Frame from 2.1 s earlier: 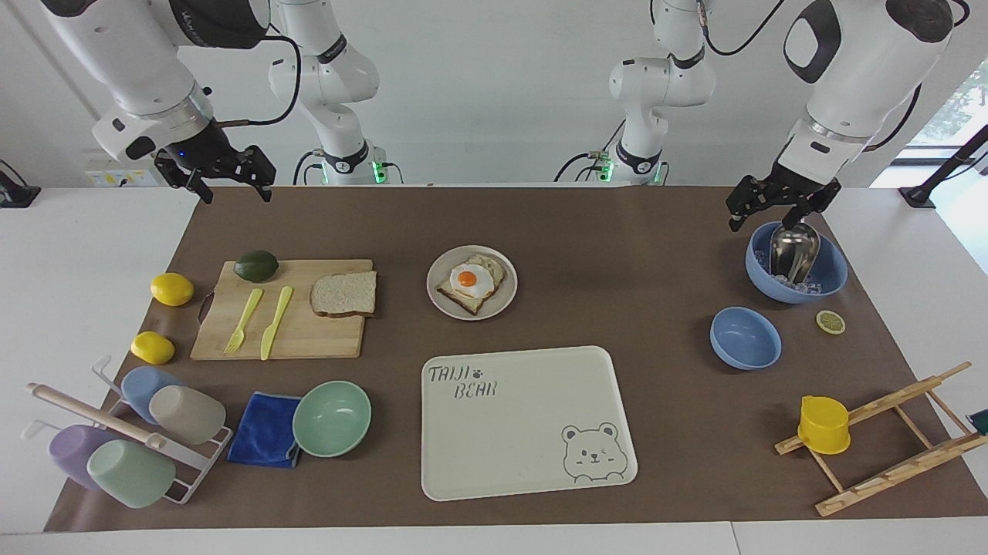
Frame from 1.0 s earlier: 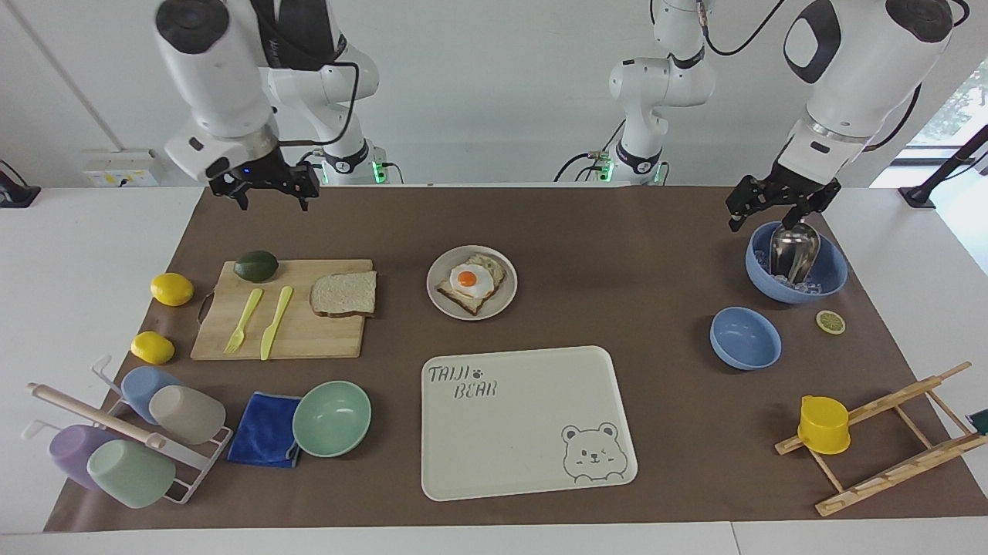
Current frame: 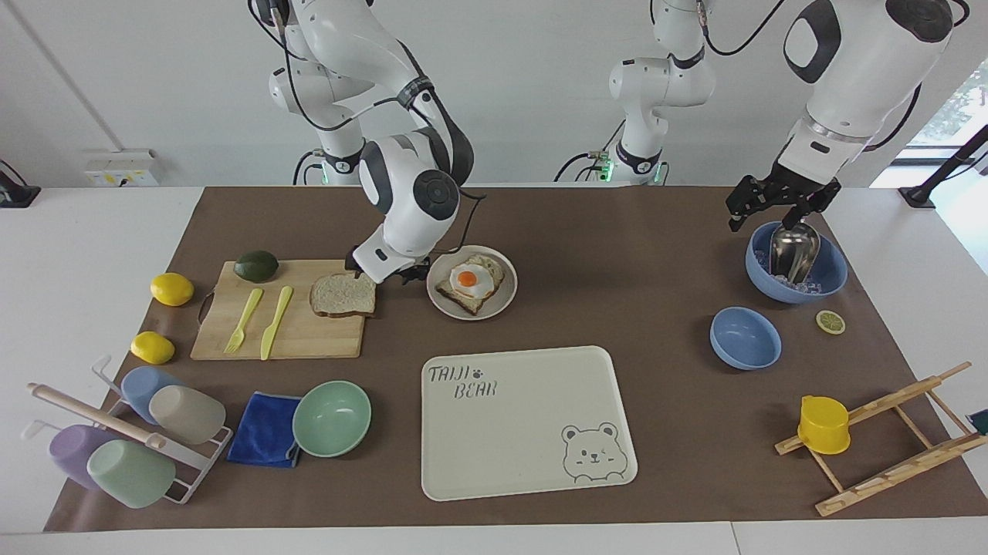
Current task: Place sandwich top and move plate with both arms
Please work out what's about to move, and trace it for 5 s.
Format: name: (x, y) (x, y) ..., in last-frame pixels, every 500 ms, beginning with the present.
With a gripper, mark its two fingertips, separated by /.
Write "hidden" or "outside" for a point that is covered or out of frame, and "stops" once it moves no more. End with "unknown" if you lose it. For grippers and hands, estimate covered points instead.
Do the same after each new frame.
plain bread slice: (343, 293) (343, 293) (343, 293) (343, 293) (343, 293) (341, 293) (345, 290) (381, 276) (438, 266) (459, 275) (469, 276)
robot's left gripper: (737, 227)/(786, 225) (736, 227)/(785, 225) (734, 227)/(783, 226) (734, 227)/(784, 225) (734, 227)/(784, 225) (735, 227)/(784, 225) (737, 227)/(787, 225) (755, 227)/(803, 223) (763, 227)/(810, 222) stops
robot's right gripper: (358, 275)/(401, 281) (345, 277)/(386, 283) (346, 279)/(386, 284) (345, 281)/(384, 286) (347, 282)/(383, 286) (359, 283)/(372, 284) (361, 277)/(366, 277) (387, 255)/(391, 255) (448, 244)/(452, 244) (472, 256)/(476, 256) (489, 259)/(493, 258)

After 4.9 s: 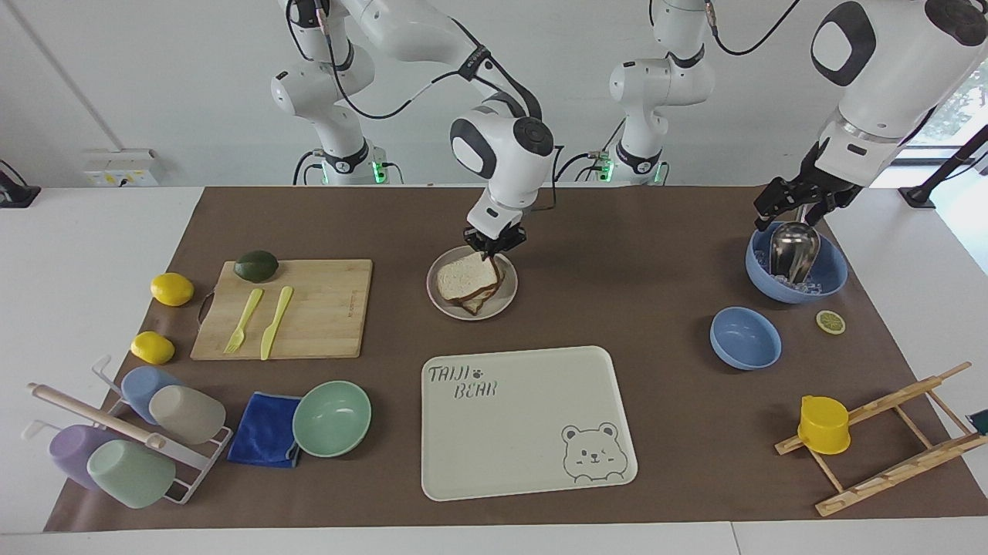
robot's left gripper: (763, 227)/(810, 221) (762, 226)/(808, 221) (757, 227)/(802, 222) (714, 241)/(756, 238) (618, 255)/(658, 254) (548, 265)/(586, 266) (521, 277)/(557, 277) (508, 279)/(544, 279) (504, 276)/(536, 277) (505, 276)/(527, 277) (504, 274)/(519, 275)
robot's right gripper: (482, 258)/(486, 258) (489, 259)/(499, 259) (468, 261)/(507, 261) (362, 257)/(410, 257) (260, 220)/(310, 221) (254, 211)/(306, 212) (231, 217)/(284, 217) (242, 219)/(295, 217) (220, 216)/(273, 216) (190, 212)/(245, 213) (192, 213)/(246, 214)

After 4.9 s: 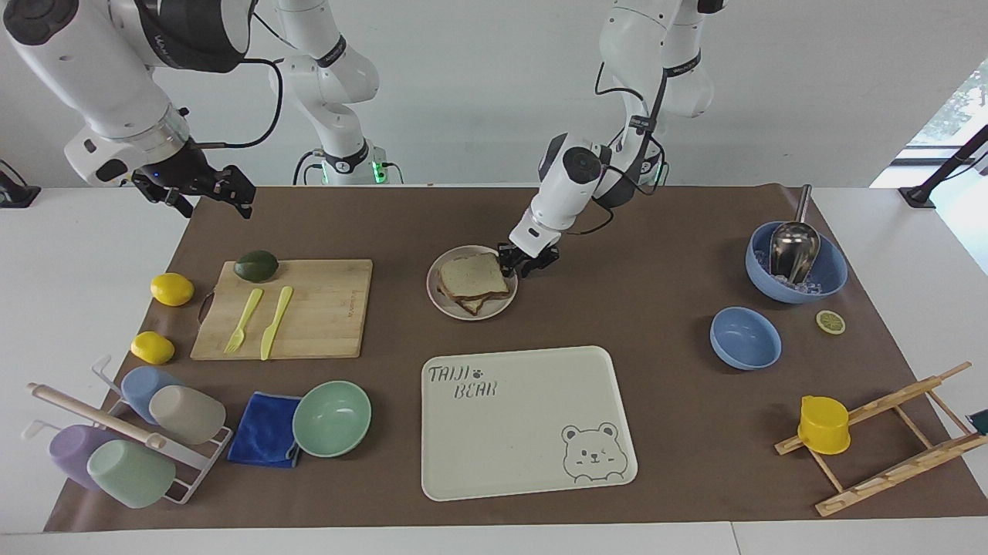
plain bread slice: (474, 276) (474, 275) (478, 280) (506, 302) (524, 353) (529, 399) (523, 409) stops
round plate with egg toast: (471, 282) (471, 281) (476, 285) (503, 306) (520, 356) (525, 403) (519, 413) stops
robot's left gripper: (504, 274)/(520, 275) (509, 275)/(511, 275) (513, 276)/(515, 276) (543, 291)/(544, 291) (578, 338)/(579, 338) (571, 385)/(573, 384) (568, 396)/(569, 396) (561, 394)/(565, 394) (551, 395)/(586, 389) (579, 394)/(617, 386) (666, 362)/(704, 350)

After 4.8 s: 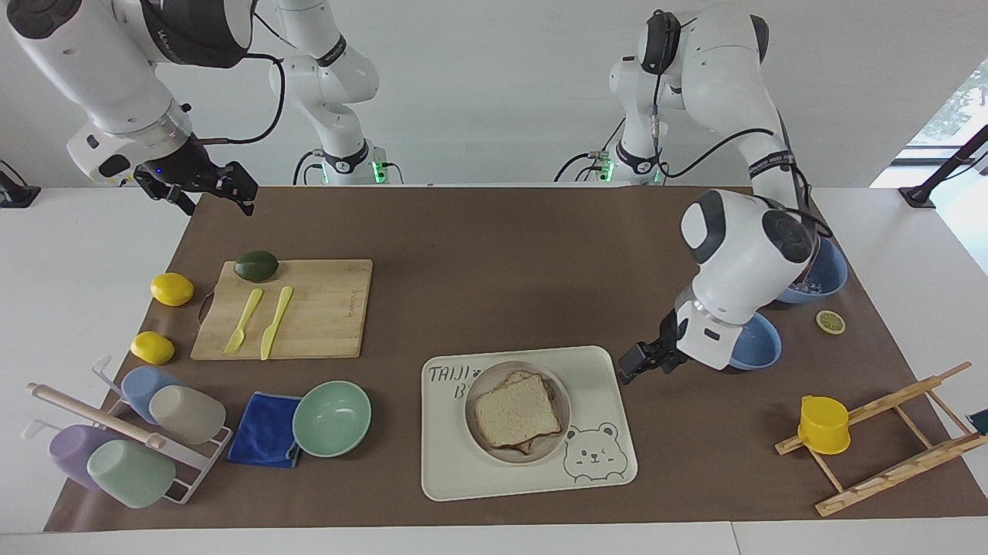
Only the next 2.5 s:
robot's left gripper: (624, 380)/(662, 370) (716, 327)/(756, 314) (769, 255)/(813, 246) (725, 213)/(772, 212) (734, 219)/(786, 216) (733, 222)/(785, 220)

